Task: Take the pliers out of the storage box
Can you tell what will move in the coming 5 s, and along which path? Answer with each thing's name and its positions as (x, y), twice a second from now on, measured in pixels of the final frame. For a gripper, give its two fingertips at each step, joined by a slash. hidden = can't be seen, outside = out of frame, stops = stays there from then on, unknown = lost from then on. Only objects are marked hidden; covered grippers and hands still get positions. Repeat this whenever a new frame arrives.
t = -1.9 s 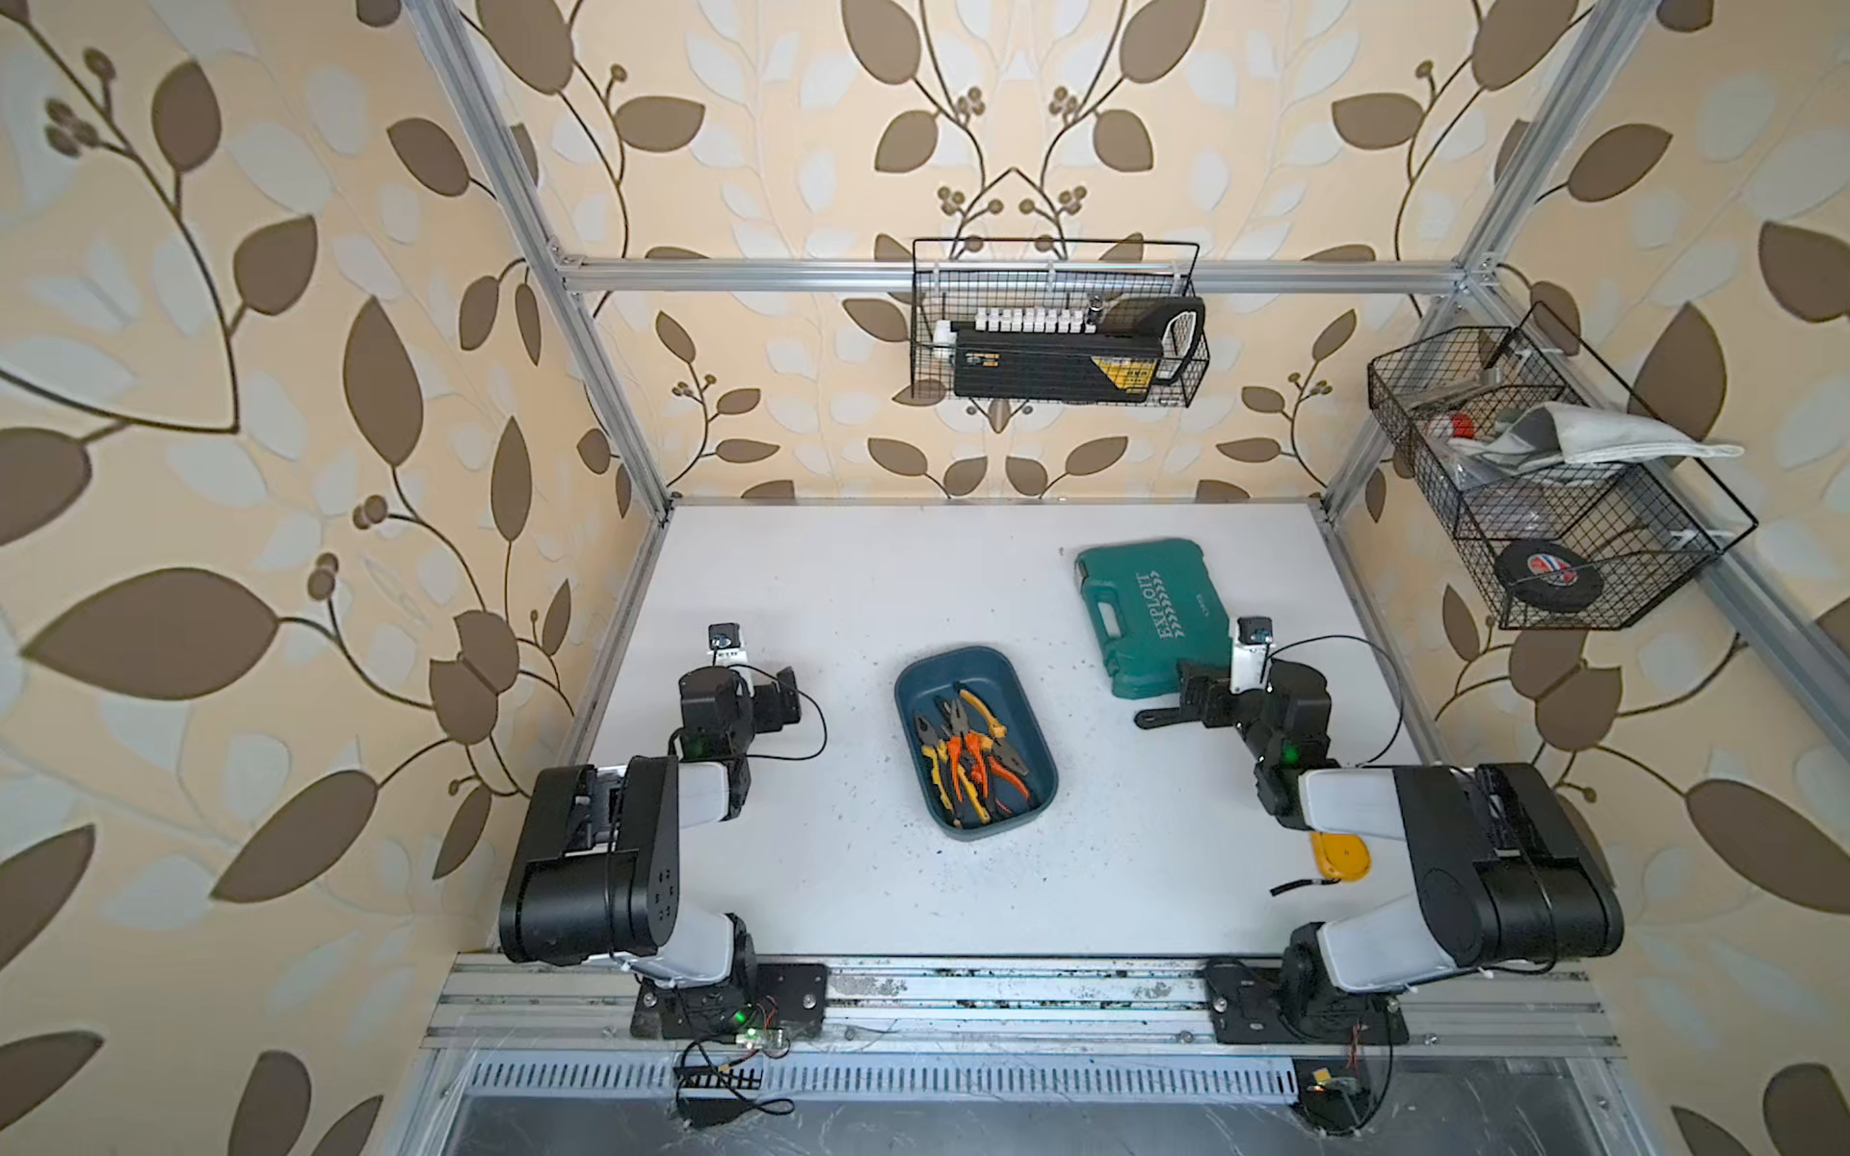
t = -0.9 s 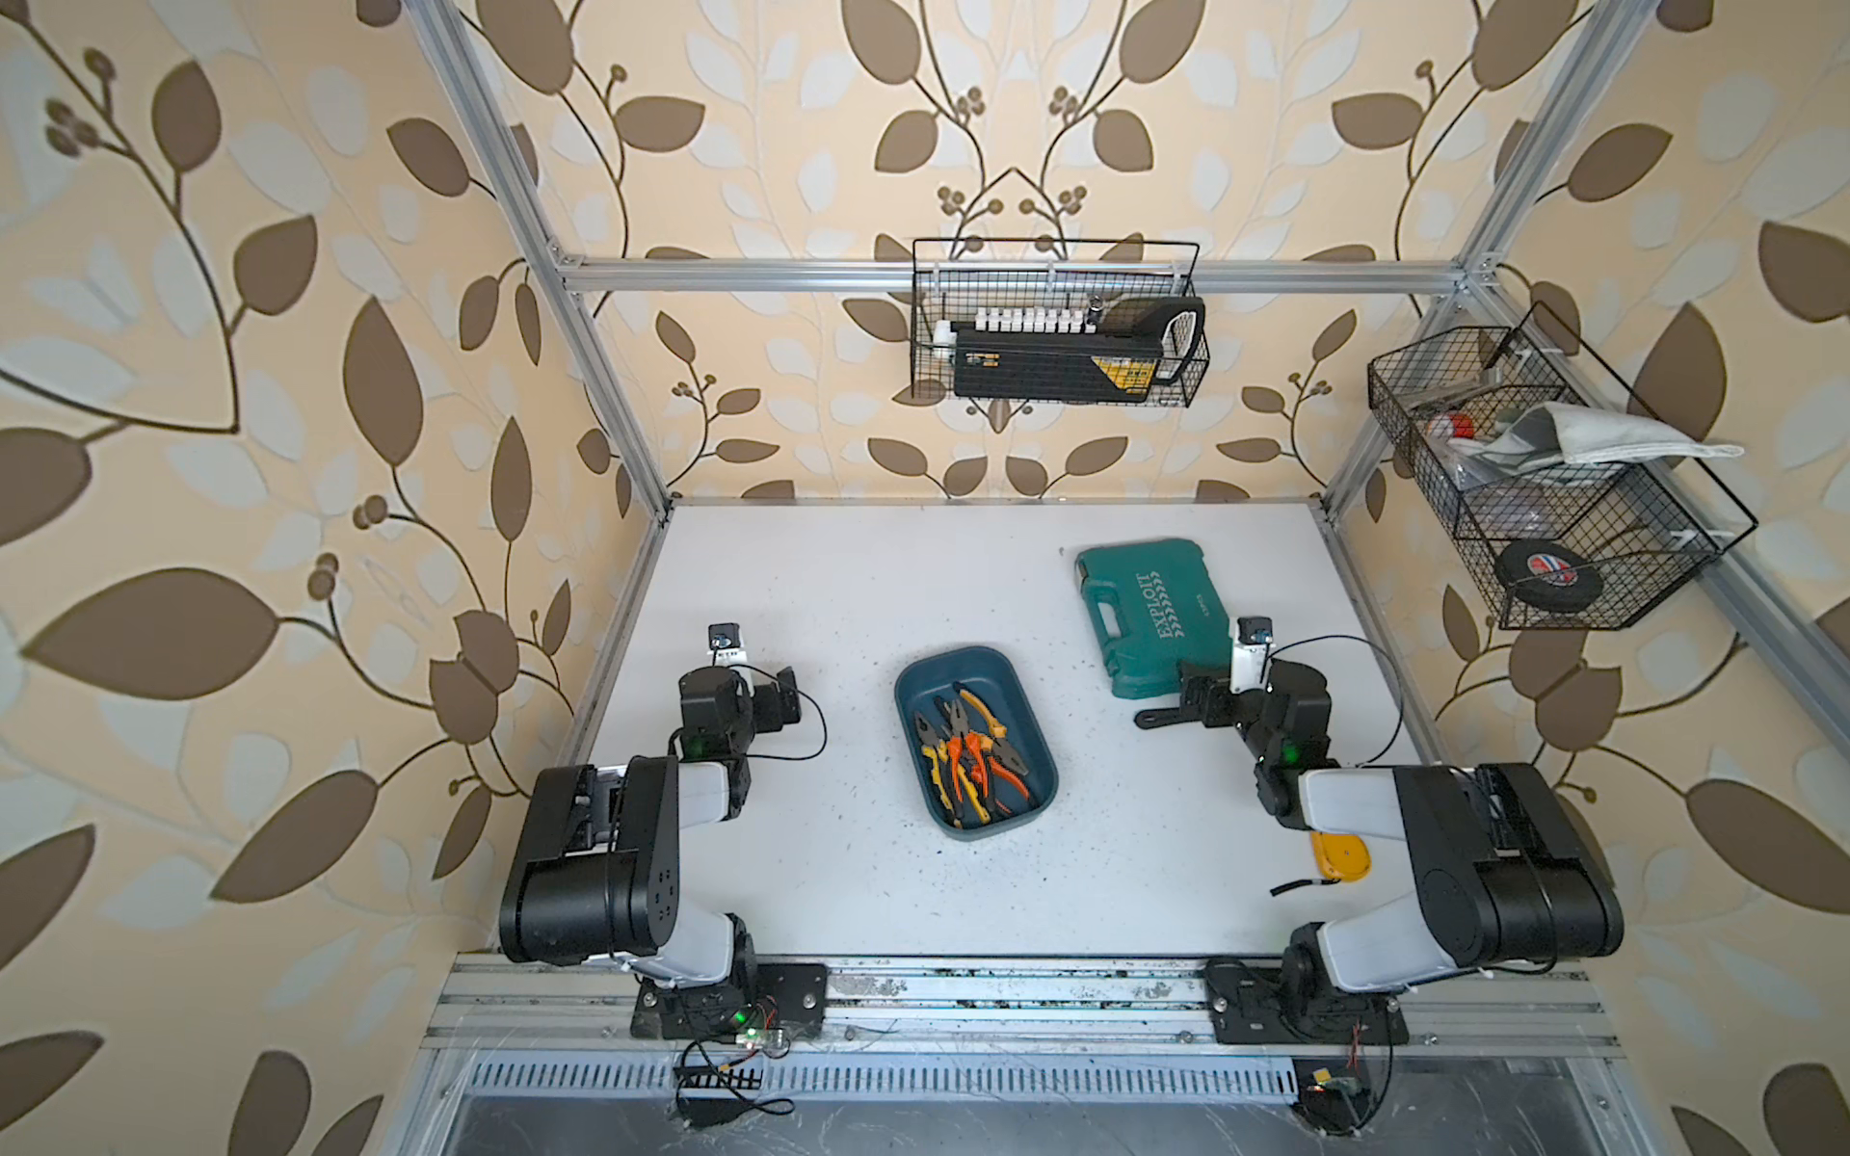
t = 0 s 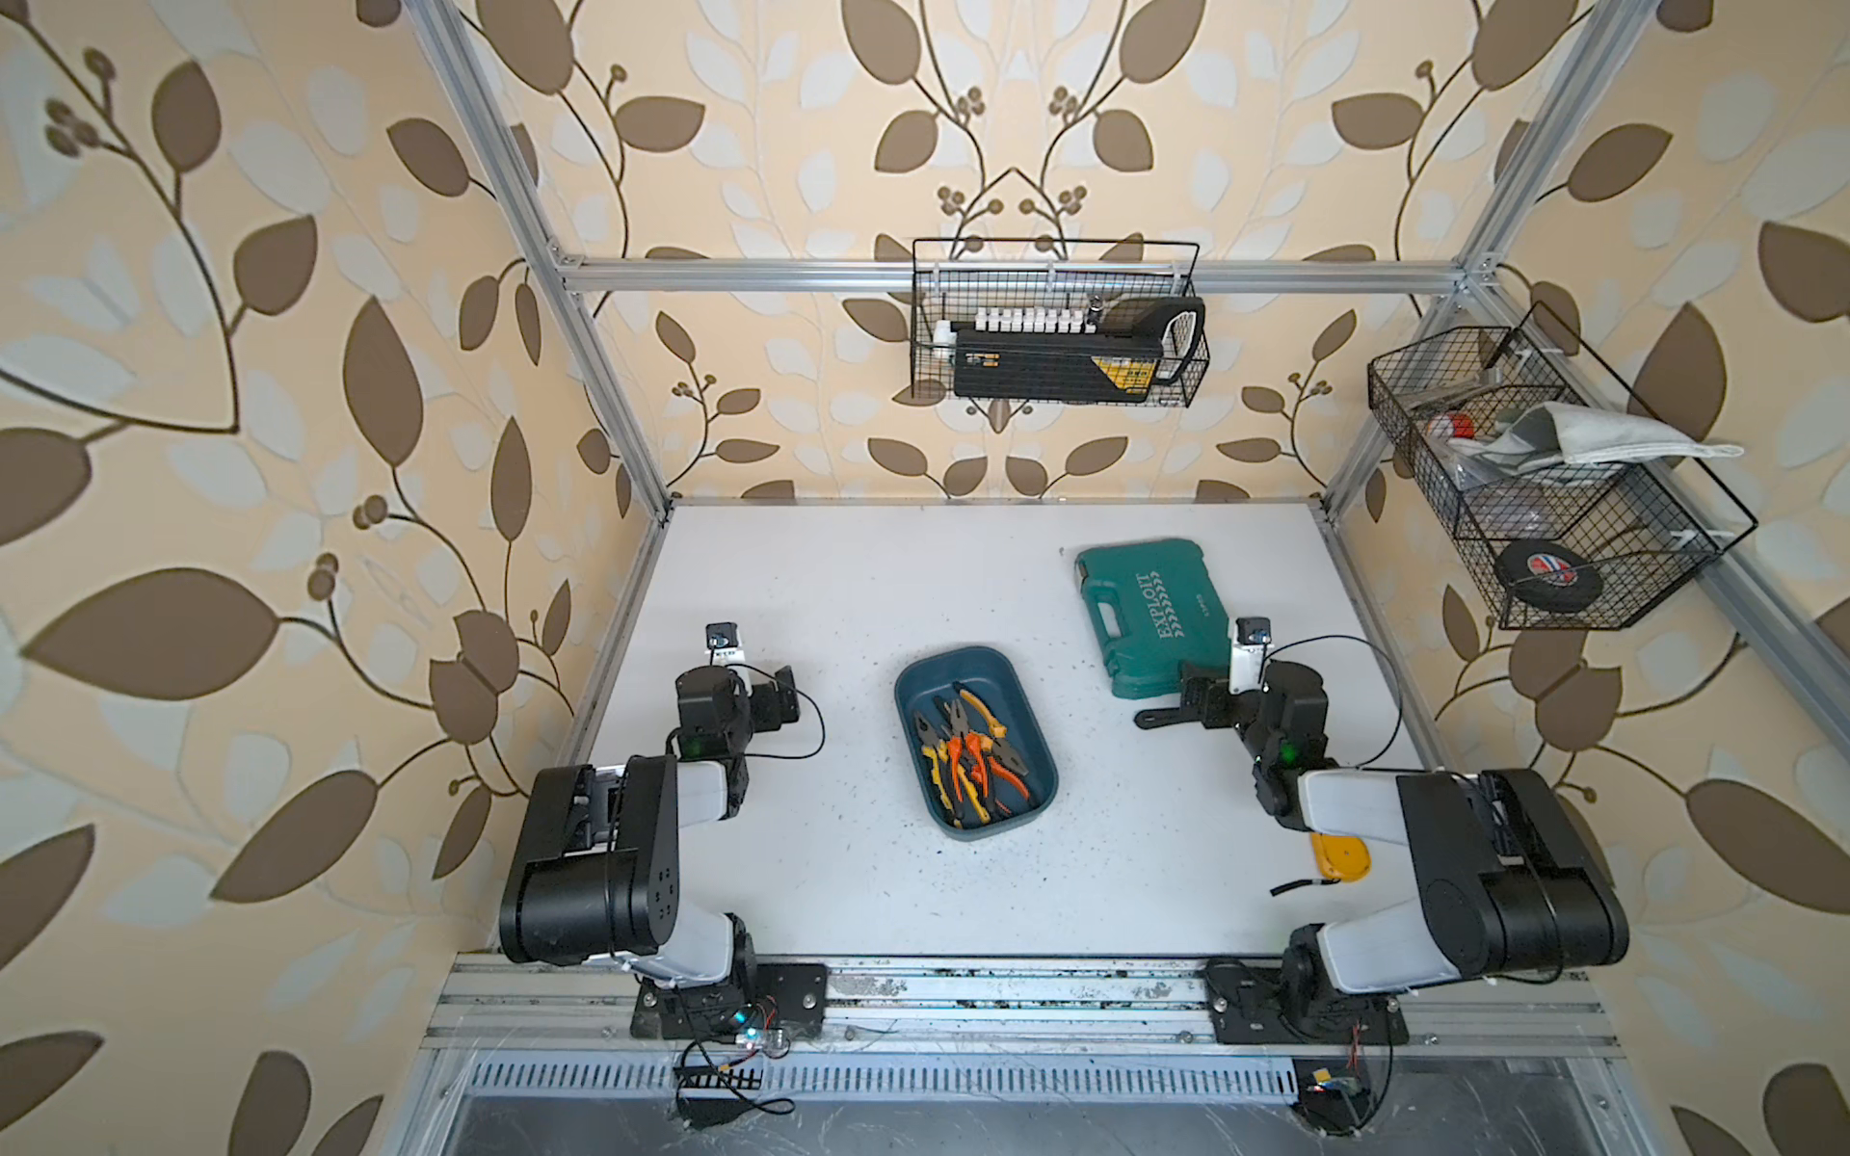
dark teal storage box: (974, 740) (974, 740) (974, 740) (974, 740) (961, 740) (928, 731) (916, 729) stops
large orange and black pliers: (968, 749) (968, 749) (968, 749) (968, 749) (954, 749) (919, 743) (905, 740) stops
yellow and black pliers: (942, 766) (942, 766) (942, 766) (942, 766) (929, 763) (899, 754) (887, 752) stops
amber-handled combination pliers: (986, 731) (986, 731) (986, 731) (986, 731) (974, 731) (945, 723) (931, 720) stops
small orange needle-nose pliers: (991, 763) (991, 763) (991, 763) (991, 763) (975, 763) (940, 760) (927, 758) stops
robot's left gripper: (721, 679)/(787, 671) (751, 617)/(814, 598) (815, 662)/(876, 650) (752, 718)/(811, 675) (745, 766)/(800, 715) (776, 771)/(811, 713) (759, 790)/(799, 733) (771, 778)/(814, 733) (855, 708)/(913, 689) (882, 726)/(905, 725) (884, 753)/(903, 754)
robot's right gripper: (1181, 664)/(1251, 659) (1164, 592)/(1244, 586) (1197, 656)/(1264, 691) (1132, 673)/(1203, 692) (1004, 771)/(1063, 766) (938, 774)/(998, 768) (929, 751)/(991, 745) (936, 731)/(999, 707) (1065, 702)/(1130, 692) stops

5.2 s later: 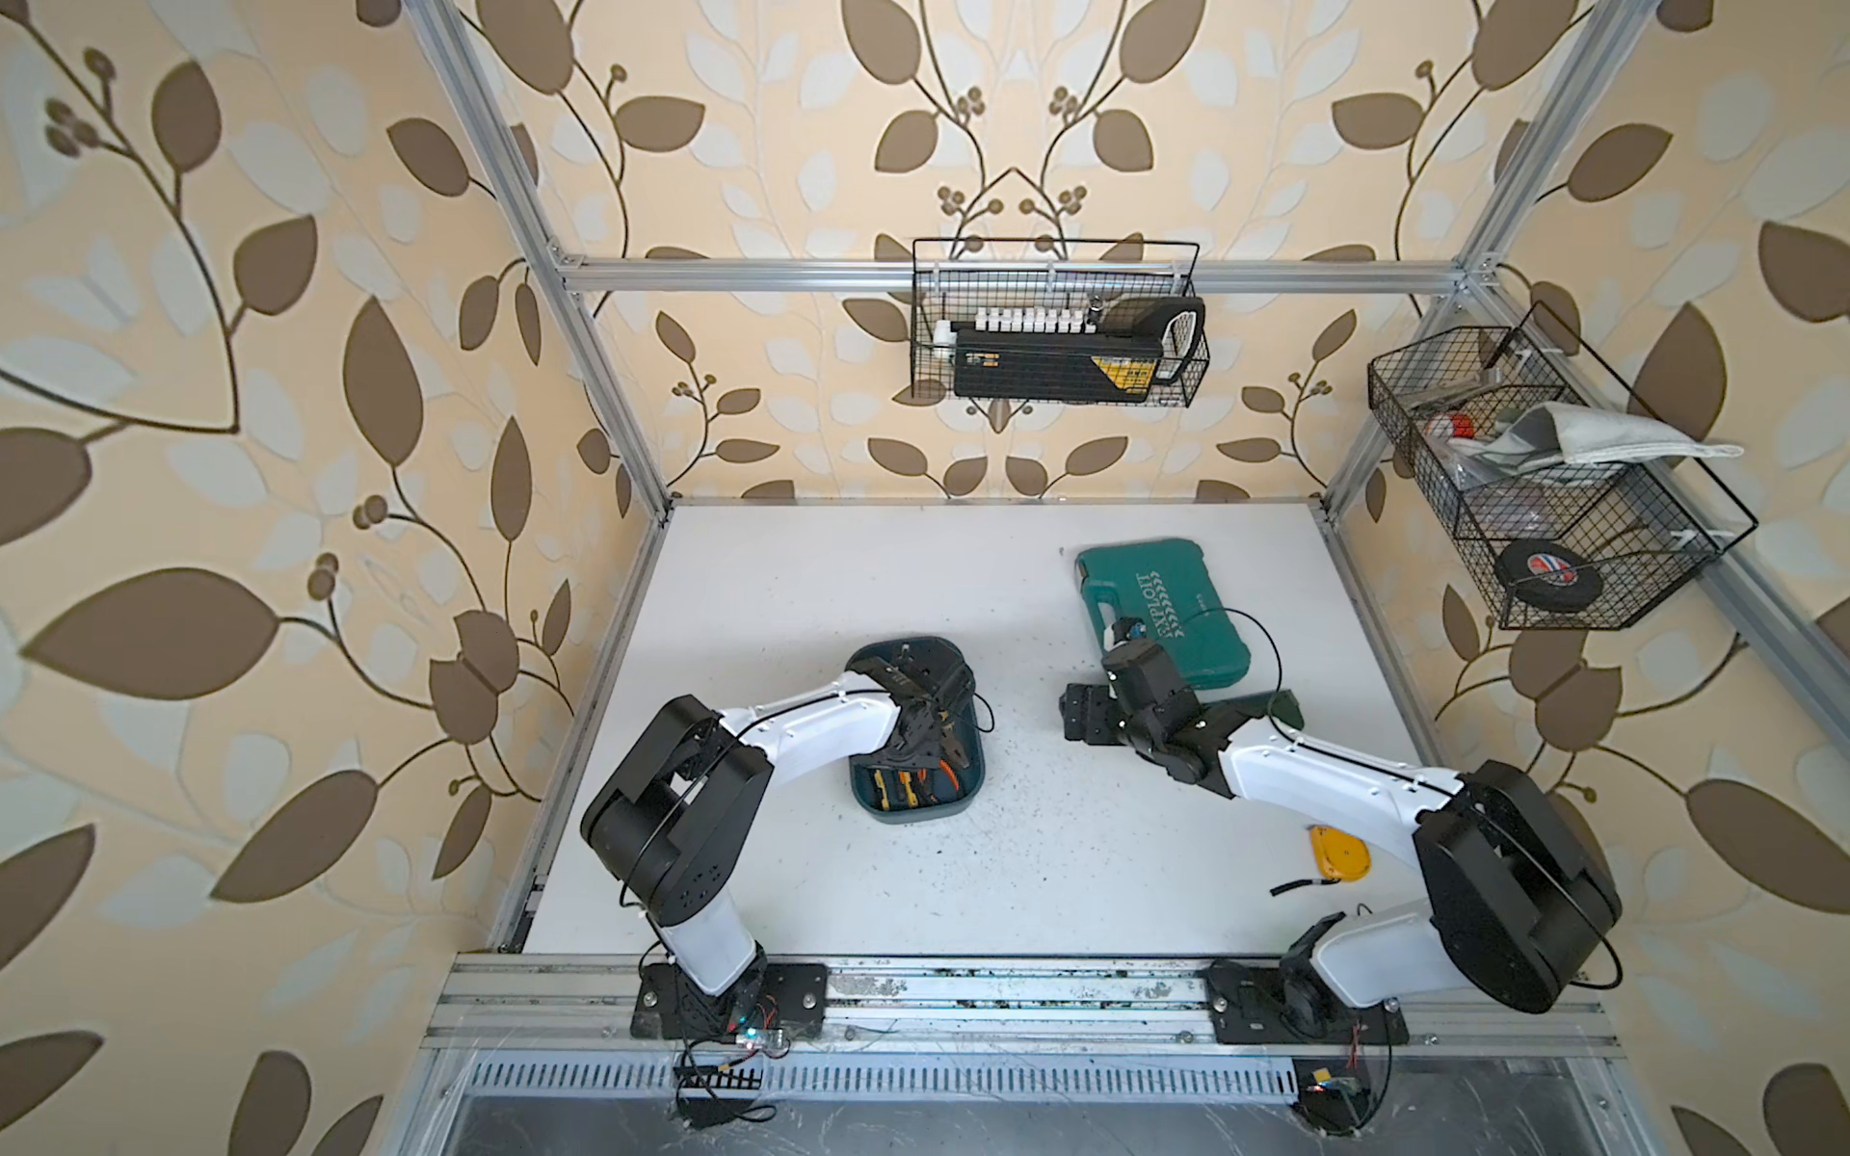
large orange and black pliers: (902, 740) (905, 737) (928, 734) (952, 732) (986, 731) (986, 734) (1015, 735) (1037, 727) (996, 711) (985, 659) (1000, 670)
robot's left gripper: (893, 753)/(901, 753) (886, 742)/(896, 742) (900, 741)/(910, 740) (942, 735)/(951, 734) (970, 741)/(980, 741) (972, 747)/(981, 746) (940, 720)/(985, 711) (826, 724)/(857, 696) stops
robot's right gripper: (1063, 703)/(1123, 705) (1060, 702)/(1119, 704) (1042, 691)/(1093, 700) (997, 705)/(1028, 721) (964, 711)/(990, 725) (968, 715)/(976, 720) (999, 716)/(1009, 720) (1029, 723)/(1039, 724) (981, 695)/(991, 697) (964, 638)/(976, 642) (980, 649)/(1017, 657)

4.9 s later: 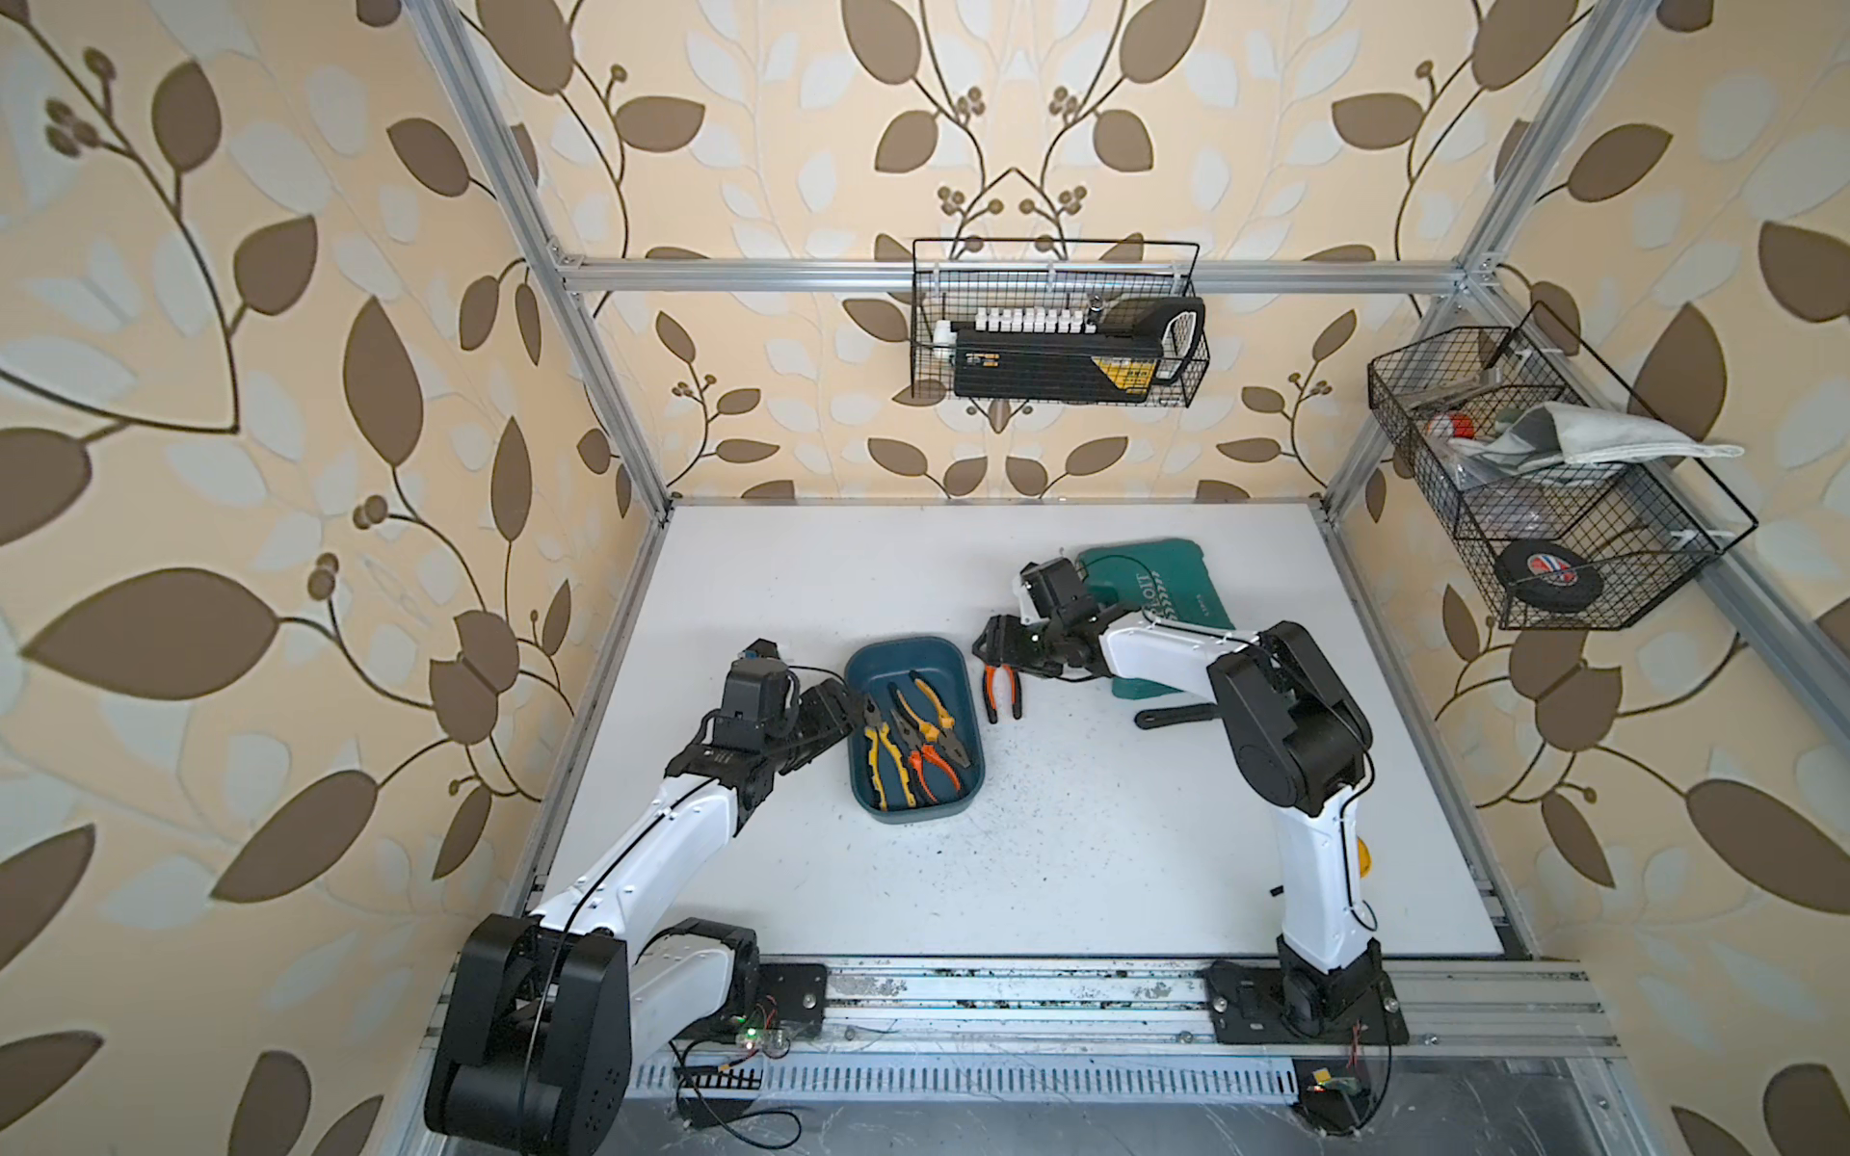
robot's left gripper: (826, 723)/(861, 699) (824, 721)/(860, 697) (814, 727)/(854, 703) (834, 715)/(881, 696) (877, 736)/(915, 714) (902, 753)/(927, 739) (891, 765)/(918, 752) stops
robot's right gripper: (977, 648)/(1011, 657) (1021, 656)/(1064, 660) (1072, 718)/(1118, 714) (1076, 691)/(1124, 691) (1077, 699)/(1124, 699) stops

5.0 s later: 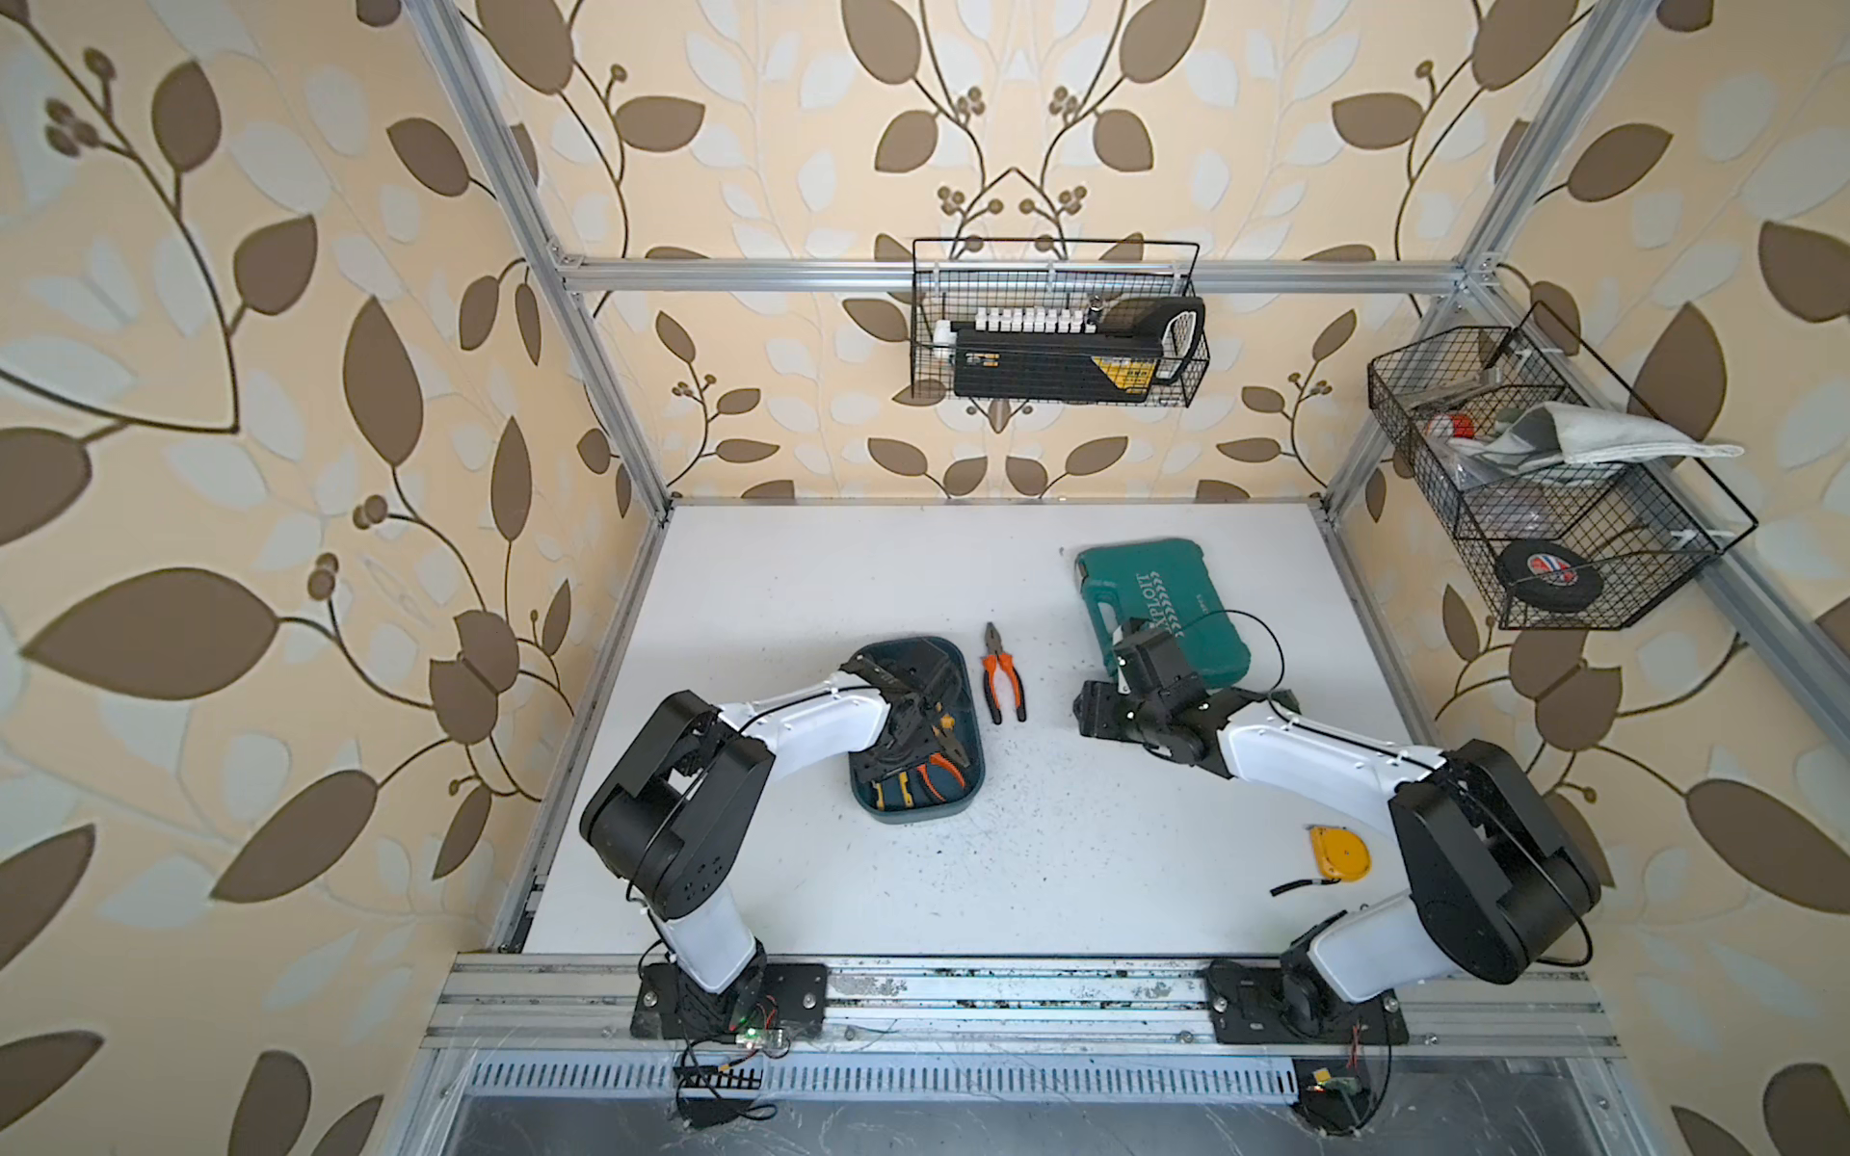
yellow and black pliers: (884, 751) (884, 751) (890, 751) (919, 747) (943, 751) (951, 749) (960, 746) (1025, 729) (1080, 701) (1070, 668) (1052, 668)
robot's left gripper: (886, 764)/(906, 755) (891, 753)/(900, 749) (901, 754)/(910, 752) (940, 733)/(950, 733) (966, 749)/(976, 749) (977, 752)/(986, 753) (973, 755)/(982, 756) (914, 720)/(957, 713) (813, 737)/(845, 711) (795, 747)/(831, 724) (795, 748)/(832, 726)
robot's right gripper: (1077, 706)/(1121, 712) (1077, 706)/(1121, 712) (1074, 701)/(1117, 708) (1049, 690)/(1078, 710) (985, 696)/(1008, 715) (957, 710)/(977, 724) (952, 706)/(959, 711) (1014, 689)/(1023, 693) (1071, 659)/(1082, 661) (1054, 637)/(1065, 638) (1033, 638)/(1043, 639)

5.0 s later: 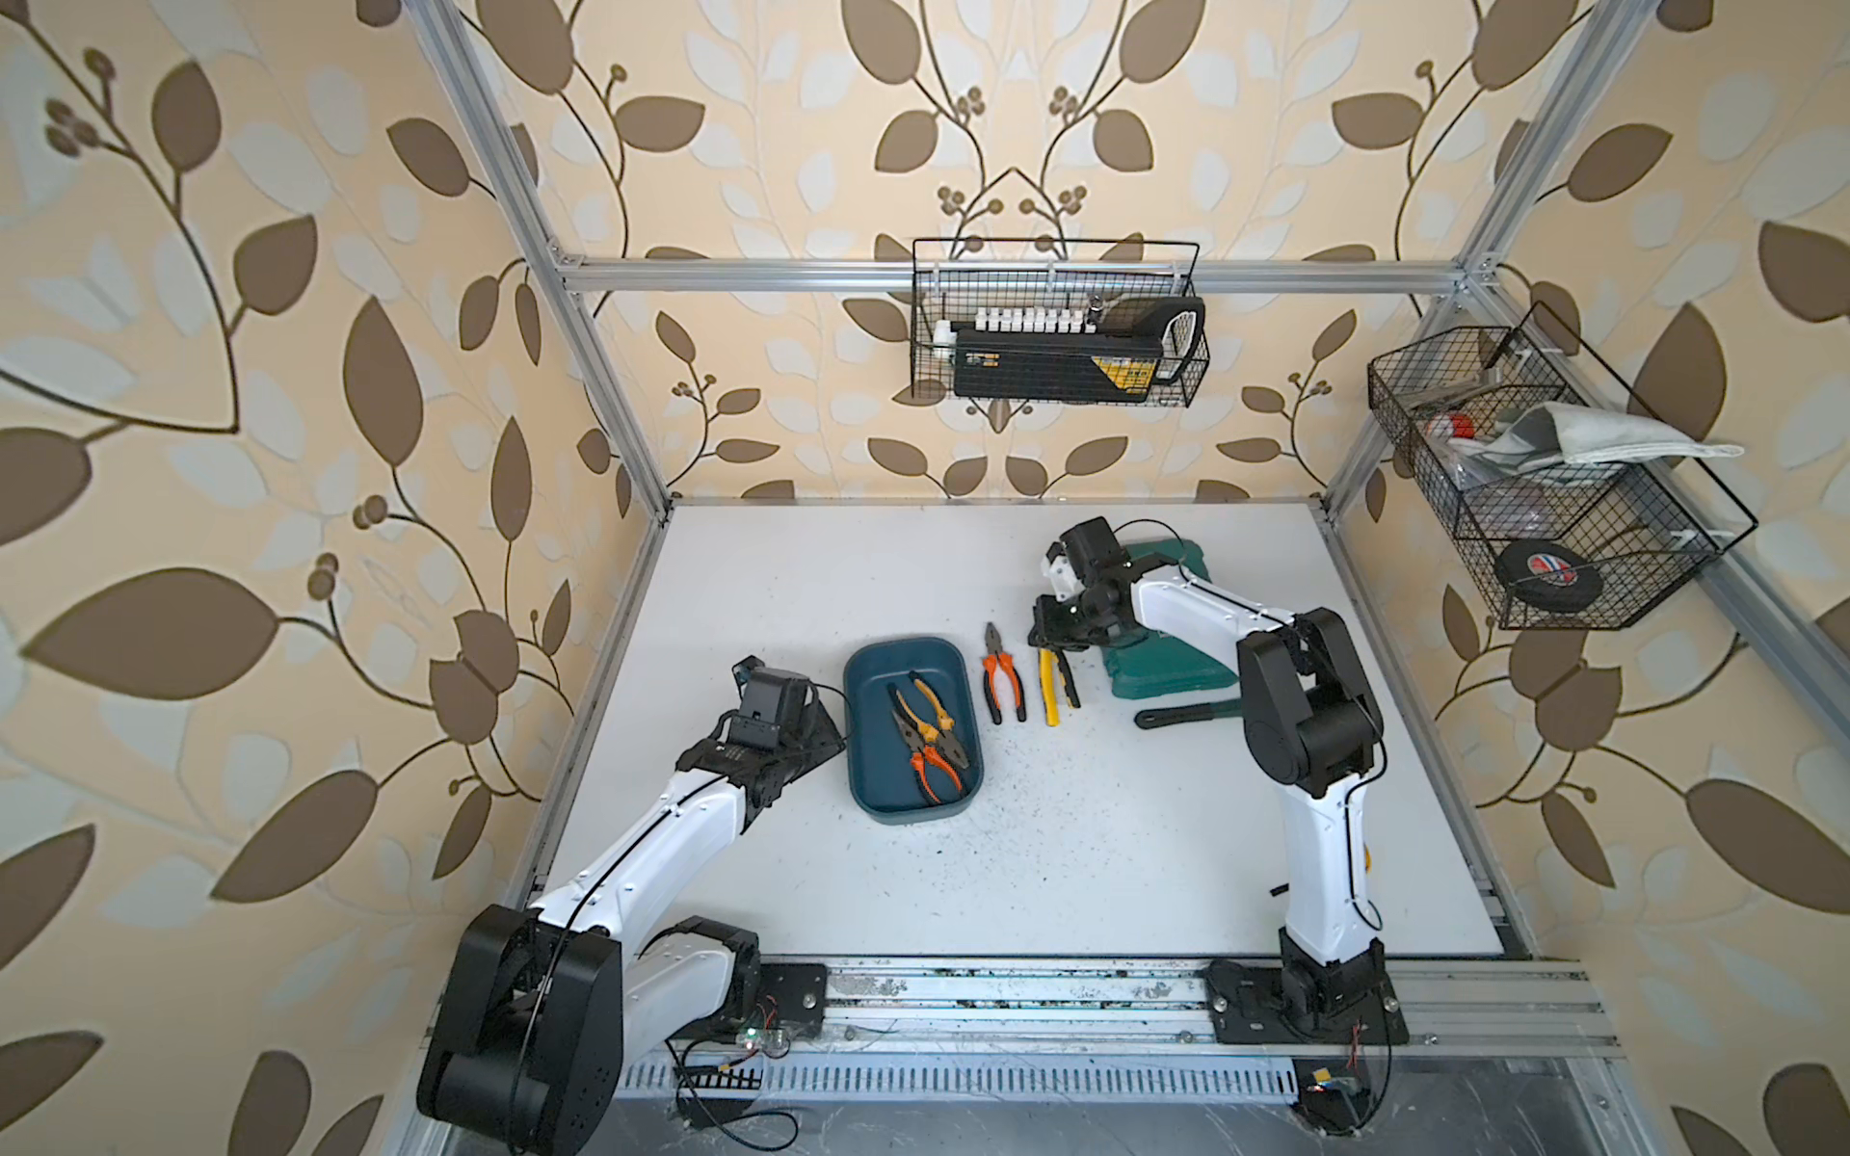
robot's left gripper: (795, 748)/(832, 726) (801, 749)/(837, 728) (804, 750)/(839, 729) (804, 747)/(840, 726) (806, 748)/(842, 728) (804, 746)/(842, 726) (876, 737)/(913, 706) (915, 704)/(933, 691) (913, 713)/(933, 700) (911, 724)/(930, 712) (913, 723)/(925, 714)
robot's right gripper: (1033, 638)/(1043, 639) (1026, 639)/(1045, 642) (1025, 635)/(1049, 639) (1055, 617)/(1084, 621) (1074, 684)/(1109, 682) (1070, 683)/(1105, 681) (1079, 679)/(1114, 680) (1091, 668)/(1127, 671) stops

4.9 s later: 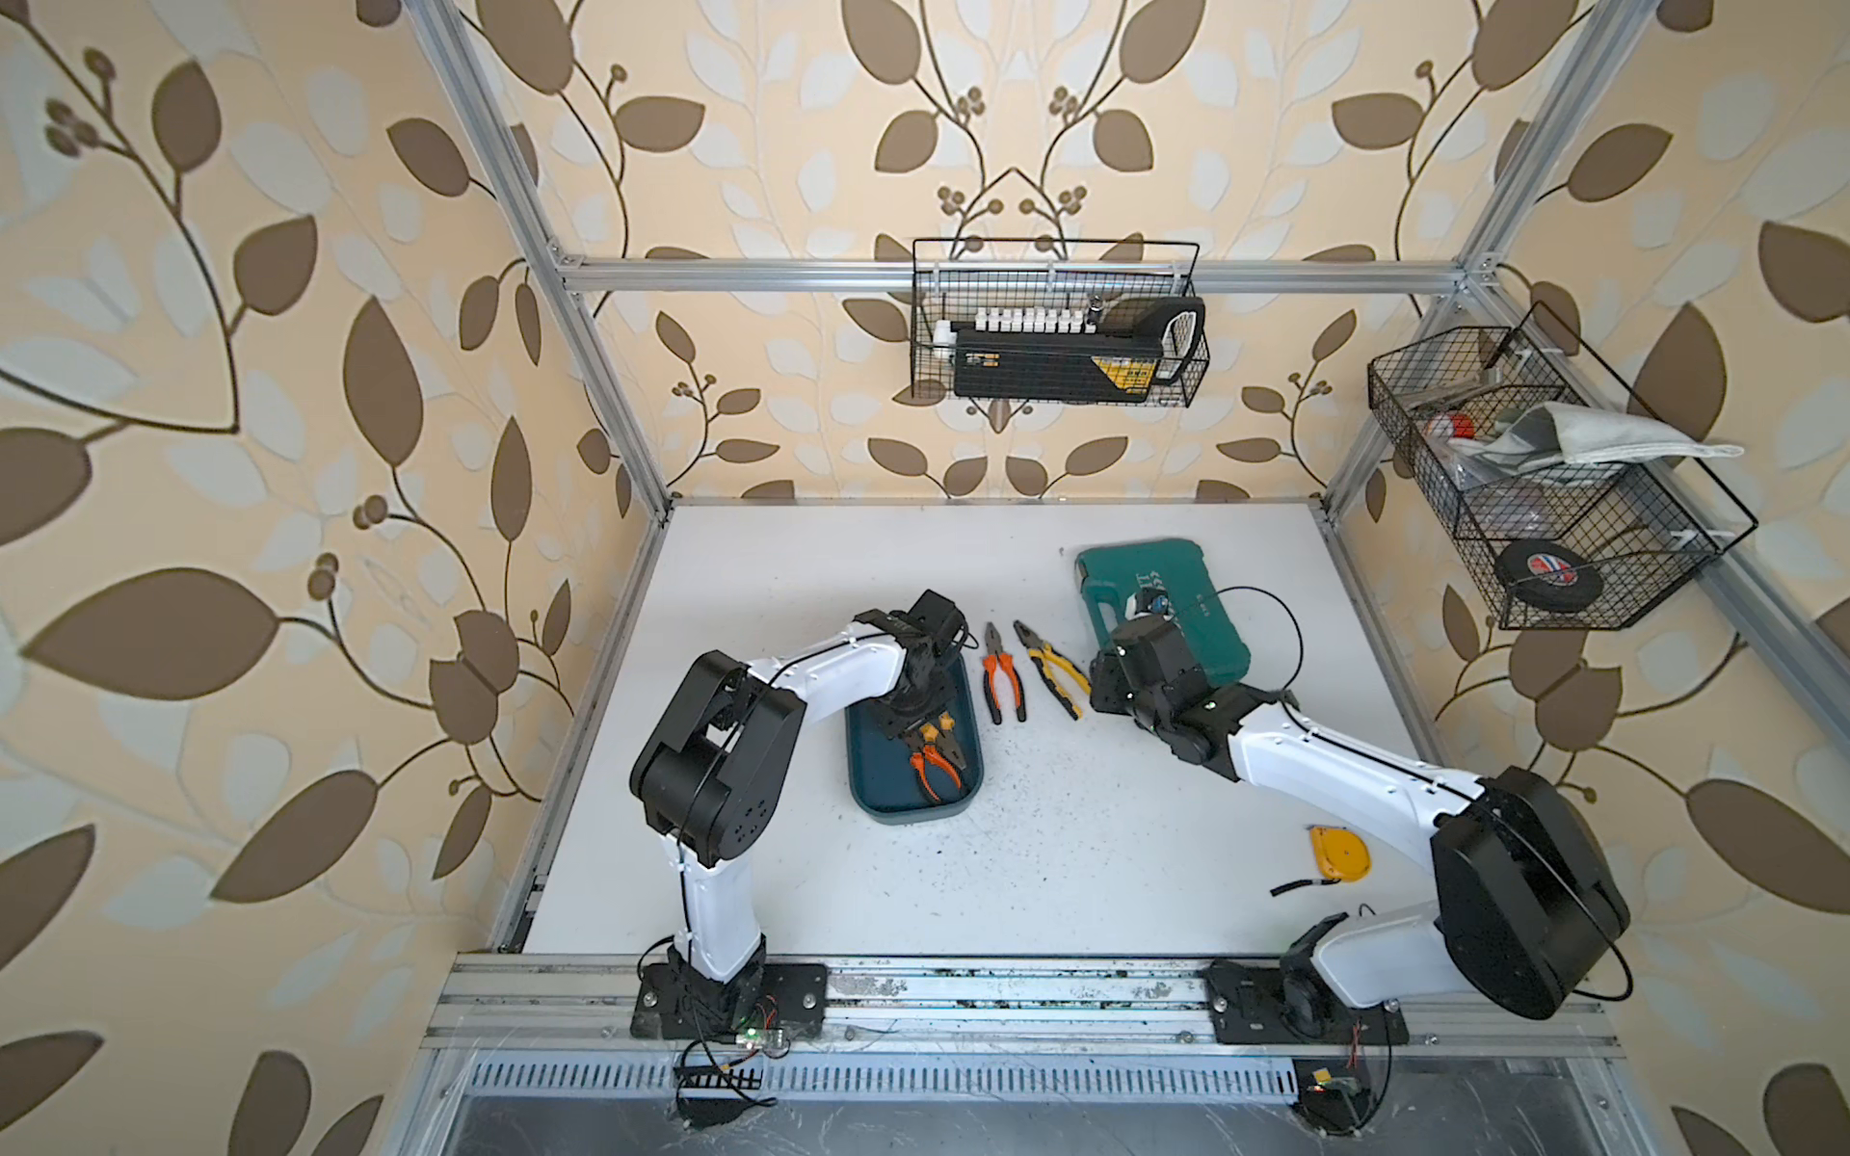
amber-handled combination pliers: (928, 720) (928, 723) (923, 724) (919, 722) (923, 721) (926, 721) (928, 722) (956, 713) (1055, 734) (1067, 772) (1074, 776)
robot's right gripper: (1093, 666)/(1128, 671) (1091, 668)/(1125, 672) (1079, 678)/(1112, 681) (1012, 687)/(1034, 695) (940, 716)/(960, 725) (926, 721)/(939, 727) (923, 724)/(929, 728) (945, 723)/(952, 727) (1085, 715)/(1092, 720) (1073, 780)/(1080, 786) (1079, 775)/(1087, 779)

